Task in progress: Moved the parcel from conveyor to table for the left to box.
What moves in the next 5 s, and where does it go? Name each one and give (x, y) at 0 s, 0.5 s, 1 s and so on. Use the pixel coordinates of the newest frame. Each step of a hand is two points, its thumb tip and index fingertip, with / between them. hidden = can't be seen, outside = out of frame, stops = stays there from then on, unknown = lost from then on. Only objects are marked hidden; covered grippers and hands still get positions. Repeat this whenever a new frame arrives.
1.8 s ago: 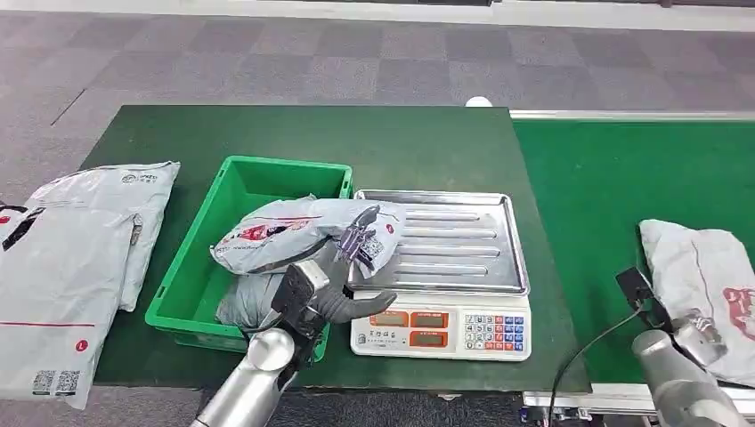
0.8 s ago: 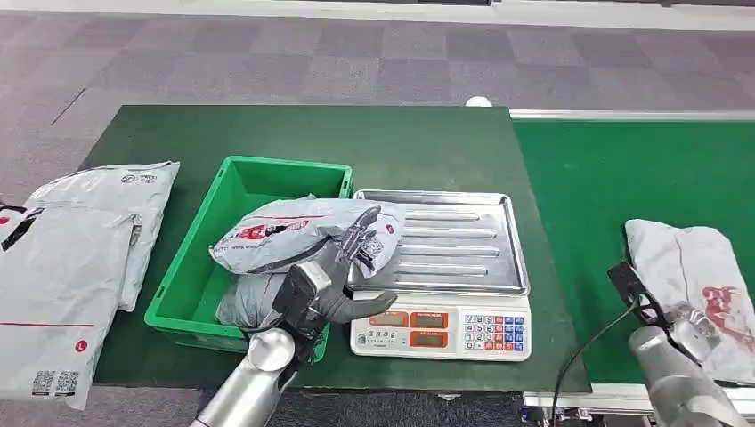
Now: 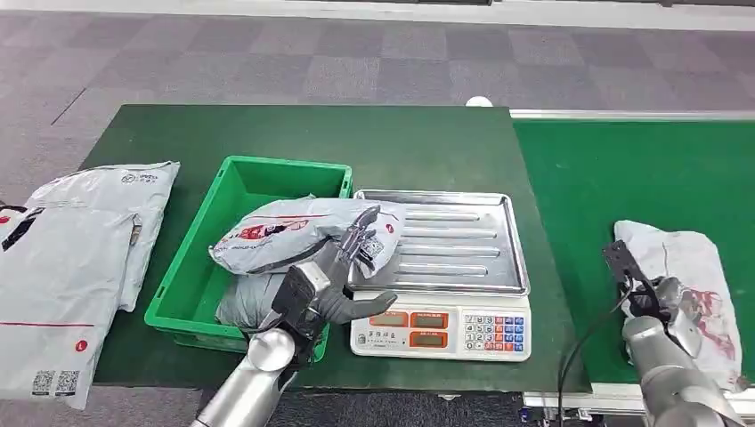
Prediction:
crumpled grey parcel with red print: (679, 303) (669, 303) (662, 300) (655, 297) (648, 291) (649, 267) (682, 171) (561, 163) (438, 202) (402, 223) (409, 244)
left robot hand: (395, 295)/(379, 208) (394, 295)/(379, 208) (394, 293)/(380, 205) (395, 293)/(382, 205) (396, 293)/(382, 207) (394, 292)/(379, 205) (384, 284)/(363, 193) (375, 276)/(351, 183) (369, 270)/(342, 176) (362, 263)/(330, 170) (357, 258)/(319, 163)
right robot hand: (661, 304)/(687, 284) (664, 278)/(691, 242) (654, 307)/(681, 285) (642, 318)/(674, 307) (634, 307)/(662, 296) (632, 285)/(660, 275) (654, 226)/(692, 208) (555, 219)/(584, 197) (459, 248)/(475, 219) (435, 274)/(445, 207) (431, 287)/(441, 193)

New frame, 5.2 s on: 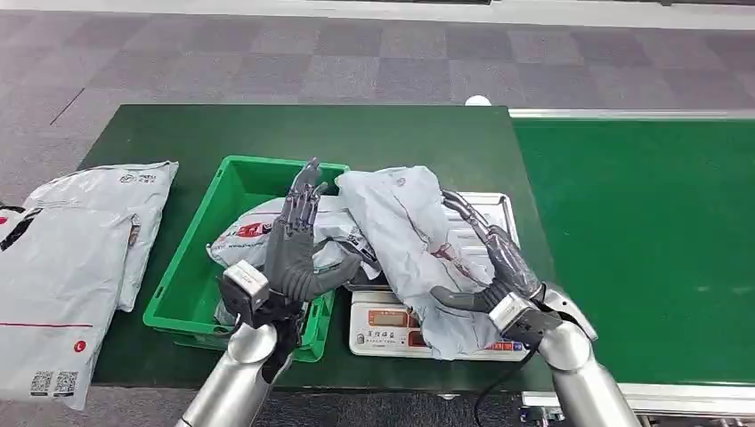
crumpled grey parcel with red print: (420, 255) (421, 258) (422, 259) (444, 267) (455, 272) (433, 254) (382, 216) (312, 188) (277, 191) (273, 209) (255, 213)
left robot hand: (356, 257)/(316, 159) (337, 239)/(269, 144) (393, 267)/(358, 172) (427, 305)/(442, 238) (436, 310)/(452, 266) (413, 287)/(417, 253) (365, 252)/(352, 207) (298, 231)/(269, 180) (276, 229)/(244, 184) (292, 234)/(267, 201) (291, 226)/(268, 202)
right robot hand: (433, 290)/(444, 192) (469, 245)/(499, 167) (532, 208)/(641, 147) (562, 200)/(705, 144) (556, 205)/(694, 145) (549, 209)/(681, 147) (554, 212)/(688, 156) (560, 213)/(696, 160) (559, 217)/(694, 162) (554, 222)/(687, 166) (550, 224)/(681, 165)

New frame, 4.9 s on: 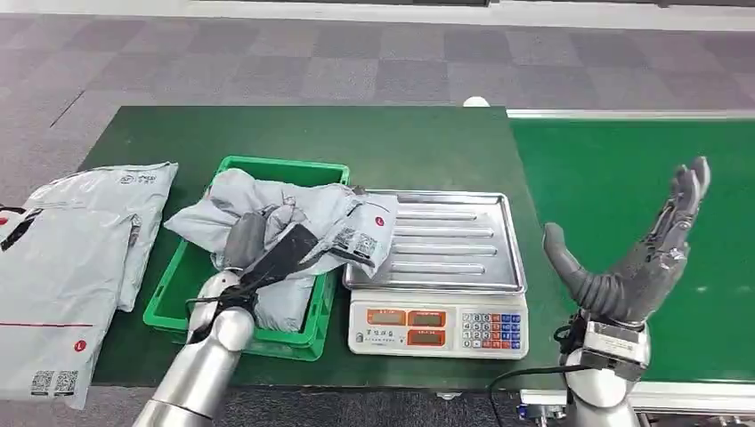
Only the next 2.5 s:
crumpled grey parcel with red print: (262, 217) (226, 196) (242, 192) stops
left robot hand: (294, 232)/(272, 206) (280, 203)/(252, 184) (291, 212)/(265, 157) (298, 234)/(269, 162) (305, 256)/(273, 167) (310, 274)/(276, 171)
right robot hand: (551, 225)/(682, 166) (547, 218)/(677, 159) (546, 224)/(672, 168) (542, 227)/(659, 166) (538, 230)/(645, 165) (534, 232)/(635, 164)

